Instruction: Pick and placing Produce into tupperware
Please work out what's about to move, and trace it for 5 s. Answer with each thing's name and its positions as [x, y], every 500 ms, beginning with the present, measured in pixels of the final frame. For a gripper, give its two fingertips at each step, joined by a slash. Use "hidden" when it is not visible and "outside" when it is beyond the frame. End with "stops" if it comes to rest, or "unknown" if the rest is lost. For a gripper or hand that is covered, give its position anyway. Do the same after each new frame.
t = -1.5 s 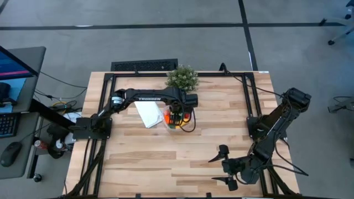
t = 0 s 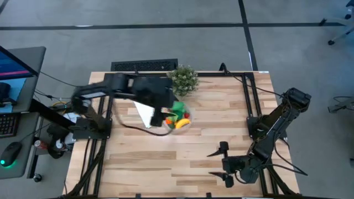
robot's left gripper: [179, 101]/[176, 115] [157, 93]/[157, 106] [141, 101]/[141, 114] [141, 104]/[141, 117] [137, 109]/[136, 122] [132, 111]/[131, 123] [131, 112]/[129, 123] [131, 116]/[129, 127] [132, 112]/[131, 124] [136, 111]/[136, 122] [138, 113]/[137, 125]
robot's right gripper: [209, 173]/[207, 158] [206, 160]/[208, 145] [203, 150]/[206, 135] [207, 129]/[209, 115] [215, 126]/[213, 112] [217, 125]/[214, 112] [222, 123]/[221, 110] stops

